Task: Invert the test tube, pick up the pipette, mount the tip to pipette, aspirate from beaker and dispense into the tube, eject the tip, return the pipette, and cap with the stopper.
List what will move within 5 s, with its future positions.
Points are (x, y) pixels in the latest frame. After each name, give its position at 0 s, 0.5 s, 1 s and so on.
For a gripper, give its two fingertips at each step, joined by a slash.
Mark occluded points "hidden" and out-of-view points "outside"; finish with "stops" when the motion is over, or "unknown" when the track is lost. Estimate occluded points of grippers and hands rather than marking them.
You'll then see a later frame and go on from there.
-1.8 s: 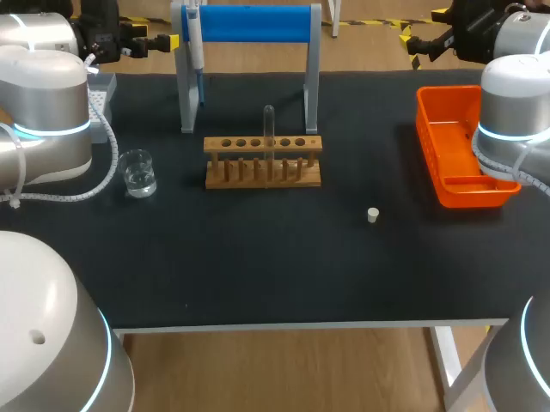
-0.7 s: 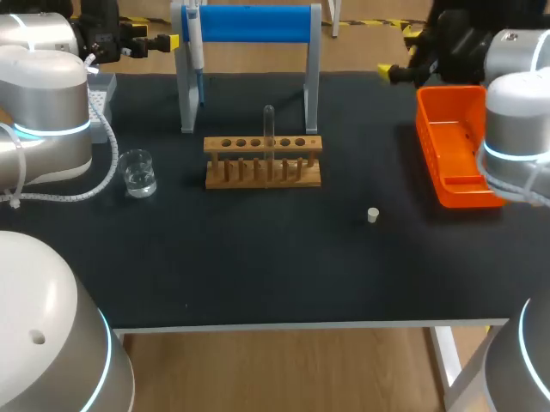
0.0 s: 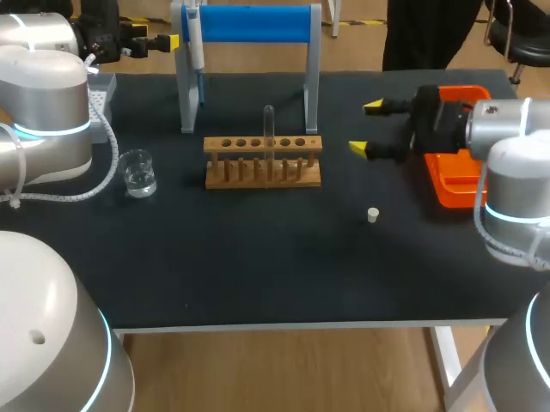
robot's left gripper: (148, 29)/(176, 38) (148, 29)/(176, 38) (157, 29)/(184, 41) (186, 93)/(210, 117) (189, 131)/(210, 158) stops
robot's right gripper: (348, 143)/(361, 111) (337, 159)/(348, 125) (336, 159)/(347, 125) (336, 158)/(347, 125) (336, 158)/(347, 125) (336, 159)/(347, 125) (336, 159)/(347, 125) (328, 154)/(337, 118) (305, 139)/(307, 105) (289, 138)/(287, 107) (277, 127)/(275, 113)

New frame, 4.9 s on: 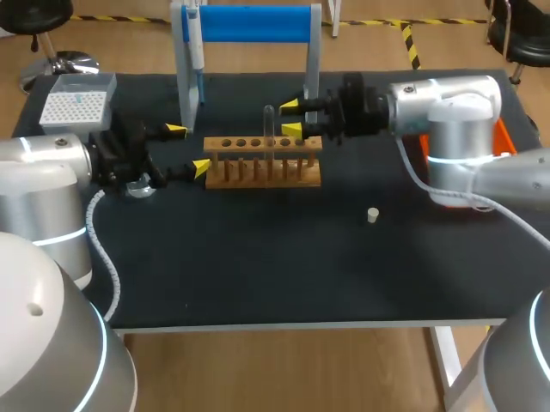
clear glass test tube: (269, 142) (269, 142) (269, 142) (269, 142) (269, 142) (269, 141) (270, 138) (270, 132) (269, 127) (269, 122) (272, 119)
robot's right gripper: (279, 128)/(277, 113) (271, 127)/(268, 112) (263, 130)/(260, 116) (260, 131)/(257, 117) (259, 132)/(257, 119) (258, 128)/(257, 122) (259, 124)/(258, 118) (260, 115)/(259, 109) (258, 110)/(257, 103) (257, 103)/(257, 96) (259, 98)/(258, 91)

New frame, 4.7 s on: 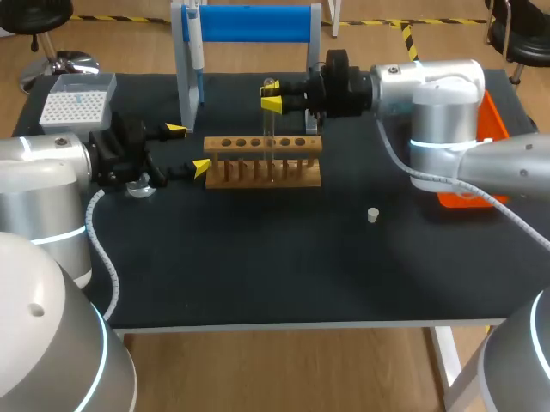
clear glass test tube: (269, 120) (274, 119) (279, 117) (284, 117) (291, 122) (291, 129) (291, 126) (292, 122) stops
robot's left gripper: (187, 133)/(207, 160) (187, 133)/(207, 160) (187, 133)/(207, 160) (187, 133)/(207, 160) (187, 133)/(207, 160) (187, 133)/(207, 160) (187, 133)/(207, 160) (187, 133)/(207, 160) (187, 133)/(207, 160) (187, 133)/(207, 160) (197, 121)/(216, 155)
robot's right gripper: (258, 101)/(257, 95) (260, 96)/(259, 89) (269, 92)/(269, 86) (270, 93)/(269, 86) (280, 87)/(280, 85) (278, 92)/(278, 95) (277, 88)/(277, 93) (278, 84)/(278, 92) (280, 87)/(280, 95) stops

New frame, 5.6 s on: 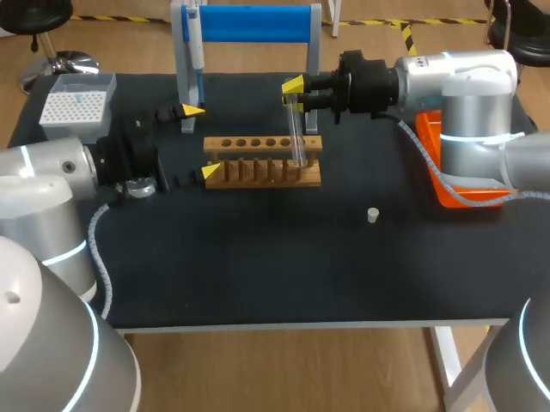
robot's left gripper: (204, 115)/(218, 161) (228, 110)/(239, 159) (246, 121)/(250, 164) (268, 125)/(266, 163) (310, 123)/(305, 159) (313, 121)/(309, 158) (313, 123)/(310, 158) (313, 129)/(310, 154) (312, 131)/(309, 154) (311, 138)/(310, 147) (311, 139)/(310, 147)

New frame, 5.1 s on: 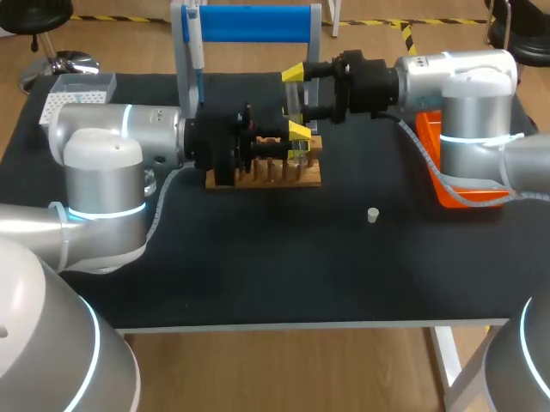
robot's right gripper: (279, 80)/(279, 109) (289, 76)/(290, 108) (330, 89)/(335, 108) (329, 123)/(340, 119) (319, 144)/(332, 129) (307, 160)/(321, 139) (299, 167)/(313, 144) stops

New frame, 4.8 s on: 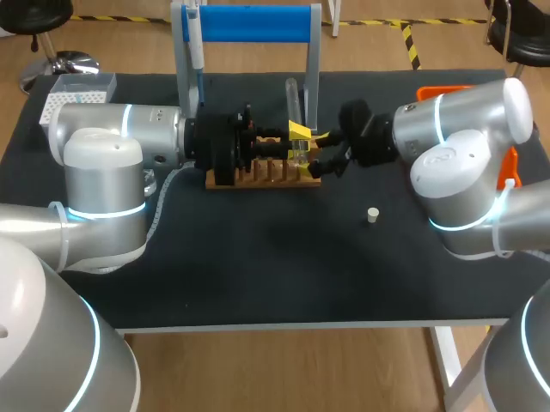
clear glass test tube: (296, 123) (289, 122) (284, 119) (283, 116) (281, 114) (278, 110) (275, 105) stops
robot's left gripper: (311, 139)/(310, 147) (304, 129)/(303, 139) (298, 116)/(298, 126) (298, 112)/(298, 122) (296, 100)/(296, 109) (284, 87)/(284, 96) (284, 71)/(284, 79) stops

